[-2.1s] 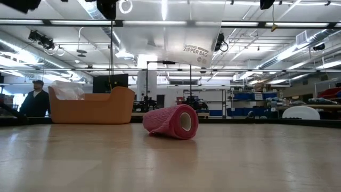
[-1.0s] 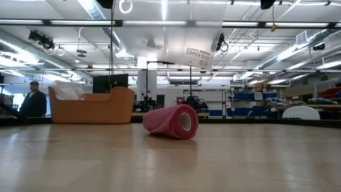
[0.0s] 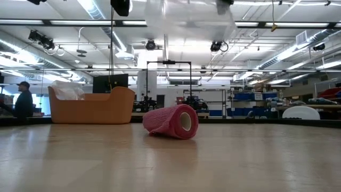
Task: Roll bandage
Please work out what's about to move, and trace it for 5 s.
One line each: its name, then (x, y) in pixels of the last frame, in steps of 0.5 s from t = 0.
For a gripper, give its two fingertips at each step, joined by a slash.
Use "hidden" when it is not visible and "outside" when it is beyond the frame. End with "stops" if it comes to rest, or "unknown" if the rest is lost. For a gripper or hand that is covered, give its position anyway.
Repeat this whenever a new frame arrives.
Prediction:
pink bandage roll: (171, 122) (171, 122) (171, 122) (171, 122) (171, 122) (171, 122) (171, 122) (167, 115) (178, 11) (182, 28) (181, 41)
clear plastic zipper bag: (188, 12) (175, 27) (174, 45) (177, 52) (156, 61) (151, 65) (148, 66) (147, 66) (146, 68) (147, 68) (139, 65)
robot's left gripper: outside outside (159, 14)/(159, 14) (152, 23)/(152, 23) (146, 25)/(146, 25) (134, 33)/(134, 33) (133, 36)/(133, 36) stops
robot's right gripper: outside outside (195, 7)/(196, 12) (202, 1)/(203, 11) outside (200, 42)/(208, 58) (160, 100)/(182, 105) (171, 121)/(180, 121) (190, 11)/(193, 14) (192, 29)/(194, 29) (191, 40)/(193, 41)

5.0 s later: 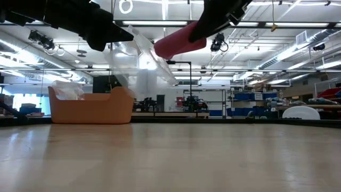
pink bandage roll: (181, 41) (181, 35) (182, 29) (182, 28) (181, 34) (176, 46) (173, 49) (173, 41) (178, 32) (195, 68) (204, 104)
clear plastic zipper bag: (139, 65) (141, 67) (144, 68) (145, 69) (141, 69) (137, 66) (132, 61) (134, 50) (140, 61) (147, 73) (152, 77)
robot's left gripper: (133, 37)/(133, 37) (133, 37)/(133, 37) (133, 38)/(133, 38) (133, 38)/(133, 38) (133, 38)/(133, 38) (133, 38)/(133, 38) (135, 37)/(135, 37) (141, 36)/(141, 36) (138, 38)/(138, 38) (140, 38)/(140, 38) (141, 42)/(141, 42)
robot's right gripper: (191, 40)/(193, 41) (195, 41)/(196, 41) (194, 26)/(195, 26) (194, 19)/(195, 20) (192, 32)/(193, 32) (187, 47)/(188, 47) (185, 48)/(186, 48) (173, 41)/(174, 41) (185, 22)/(187, 23) (216, 74)/(216, 75) (222, 81)/(220, 87)

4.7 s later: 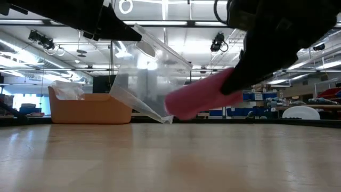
pink bandage roll: (204, 94) (204, 110) (204, 120) (203, 120) (203, 120) (202, 121) (202, 121) (202, 121) (204, 120) stops
clear plastic zipper bag: (150, 75) (154, 79) (157, 81) (159, 76) (160, 70) (161, 64) (153, 62) (155, 67) (160, 68) (166, 69) (163, 65)
robot's left gripper: (141, 38)/(141, 38) (138, 50)/(138, 50) (139, 47)/(139, 47) (141, 42)/(141, 42) (143, 39)/(143, 39) (142, 3)/(143, 5) (168, 2)/(166, 11) (169, 22)/(168, 32) (162, 44)/(161, 45) (160, 51)/(160, 51) (163, 54)/(163, 54)
robot's right gripper: (222, 92)/(222, 94) (218, 63)/(214, 70) (183, 35)/(184, 38) (179, 47)/(180, 49) (179, 56)/(179, 56) (183, 45)/(183, 45) (176, 39)/(176, 39) (176, 37)/(176, 37) (177, 34)/(177, 34) (178, 32)/(178, 32) (179, 31)/(179, 31)

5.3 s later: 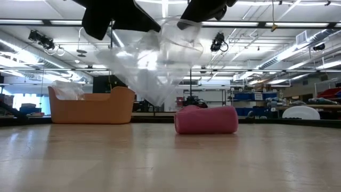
clear plastic zipper bag: (153, 60) (160, 53) (170, 58) (152, 67) (124, 43) (109, 35) (98, 31) (87, 27) (75, 16) (83, 40) (96, 60)
robot's left gripper: (160, 29)/(160, 29) (155, 20)/(155, 20) (149, 26)/(149, 26) (141, 33)/(140, 34) (140, 22)/(139, 23) (131, 11)/(131, 12) (121, 17)/(120, 18) (125, 22)/(125, 23) (131, 0)/(130, 1) outside outside
robot's right gripper: (179, 27)/(179, 27) (178, 31)/(178, 31) (176, 14)/(179, 19) outside (149, 29)/(149, 29) (146, 46)/(146, 46) (154, 44)/(154, 44) (137, 33)/(137, 34) (128, 10)/(128, 11) (123, 32)/(123, 32) (141, 53)/(141, 53)

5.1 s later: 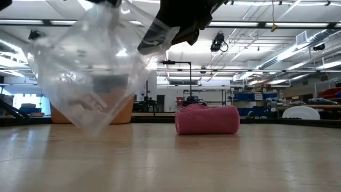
pink bandage roll: (207, 120) (207, 120) (207, 120) (206, 120) (203, 109) (201, 53) (197, 34) (191, 38) (195, 38) (196, 35) (185, 20)
clear plastic zipper bag: (99, 63) (120, 63) (136, 64) (131, 72) (130, 80) (141, 93) (134, 87) (119, 71) (123, 65) (131, 29) (132, 17)
robot's left gripper: (121, 2)/(120, 3) (119, 30)/(119, 30) (125, 18)/(125, 18) (121, 26)/(120, 27) (119, 34)/(119, 35) (118, 56)/(118, 56) (128, 63)/(128, 63) (138, 43)/(138, 44) (149, 39)/(149, 40) (166, 27)/(166, 27) (174, 16)/(174, 17)
robot's right gripper: (141, 54)/(141, 54) (147, 38)/(148, 40) (179, 7)/(180, 11) (225, 99)/(220, 92) (217, 121)/(214, 115) (220, 83)/(219, 83) (190, 1)/(189, 4) (204, 32)/(203, 34) (209, 37)/(208, 38) (210, 31)/(208, 34) (203, 16)/(200, 21)

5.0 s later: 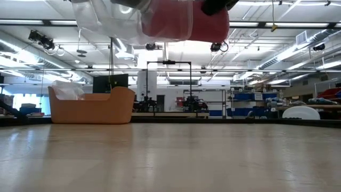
pink bandage roll: (185, 20) (183, 8) (201, 7) hidden (184, 1) (181, 1) (176, 1) hidden hidden hidden hidden
clear plastic zipper bag: (132, 17) (144, 5) (159, 13) (155, 2) (159, 3) (159, 2) (157, 2) (160, 1) (165, 1) hidden hidden
robot's left gripper: (174, 16)/(174, 17) outside outside outside outside outside outside outside outside outside outside
robot's right gripper: (203, 16)/(200, 21) outside/(196, 9) outside outside outside outside outside outside outside outside outside

